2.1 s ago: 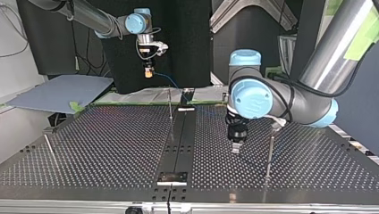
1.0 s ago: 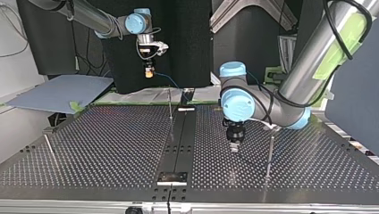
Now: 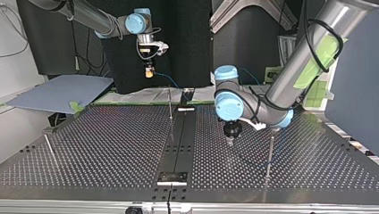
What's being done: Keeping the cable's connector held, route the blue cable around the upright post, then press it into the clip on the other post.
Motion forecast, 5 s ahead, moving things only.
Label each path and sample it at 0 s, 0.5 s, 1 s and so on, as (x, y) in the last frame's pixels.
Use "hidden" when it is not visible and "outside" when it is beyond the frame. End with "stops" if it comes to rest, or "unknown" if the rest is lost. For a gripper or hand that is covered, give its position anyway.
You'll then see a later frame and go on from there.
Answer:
blue cable with connector: (230, 127) (230, 127) (231, 127) (232, 127) (232, 126) (233, 126) (234, 125) (235, 125) (236, 124) (236, 122) (238, 121)
robot's left gripper: (233, 139) (235, 139) (233, 128) (232, 123) (220, 115) (214, 113) (216, 113) (207, 108) (195, 98) (184, 88) (182, 89)

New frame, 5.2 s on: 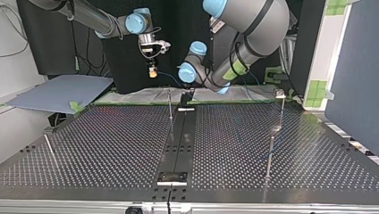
blue cable with connector: (238, 120) (239, 119) (239, 118) (237, 118) (235, 118) (234, 118) (232, 118) (231, 118) (230, 118) (228, 118) (226, 119)
robot's left gripper: (184, 89) (184, 89) (183, 88) (182, 90) (179, 92) (178, 92) (179, 93) (178, 93) (179, 95) (179, 100) (181, 103)
robot's right gripper: (154, 73) (153, 73) (150, 74) (145, 77) (141, 81) (136, 85) (134, 86) (132, 86) (131, 88) (131, 89) (129, 93)

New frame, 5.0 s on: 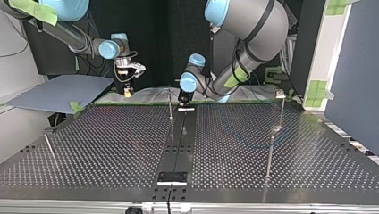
robot's left gripper: (181, 103) (183, 105) (184, 107) (184, 109) (185, 105) (179, 101) (176, 90) (170, 86) (170, 86) (172, 89) (179, 85)
robot's right gripper: (129, 93) (126, 97) (122, 99) stops

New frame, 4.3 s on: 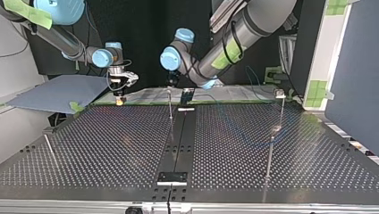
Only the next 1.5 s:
robot's left gripper: (170, 88) (176, 87) (183, 86) (191, 81)

